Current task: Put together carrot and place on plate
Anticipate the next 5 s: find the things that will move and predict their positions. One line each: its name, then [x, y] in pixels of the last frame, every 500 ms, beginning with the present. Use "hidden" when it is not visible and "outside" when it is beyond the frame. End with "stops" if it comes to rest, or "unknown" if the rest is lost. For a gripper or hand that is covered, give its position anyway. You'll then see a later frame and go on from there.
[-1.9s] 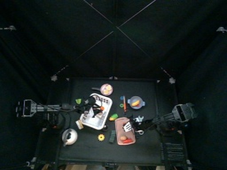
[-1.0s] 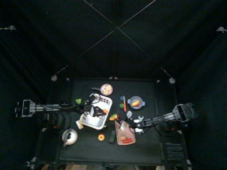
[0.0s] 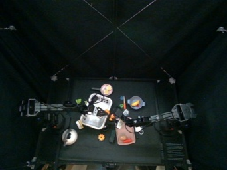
robot's left gripper: [104, 112] [104, 114] [105, 116] [105, 116] [105, 116] [104, 117] stops

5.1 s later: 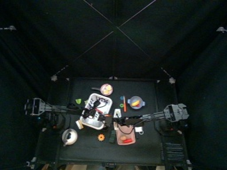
orange toy carrot tip half: [107, 116] [108, 116] [108, 116] [110, 116] [114, 120] [118, 124] [118, 123] hidden hidden hidden hidden
orange toy carrot thick half: hidden hidden hidden hidden [115, 124] [119, 127] [119, 125] hidden hidden hidden hidden
robot's left gripper: [105, 118] [105, 118] [104, 118] [103, 118] [99, 120] [103, 120] [106, 117] [101, 112] [94, 113] [92, 113] [91, 113]
robot's right gripper: [110, 118] [110, 119] [111, 119] [112, 120] [118, 125] [121, 127] [122, 124] [127, 126] [128, 122] stops

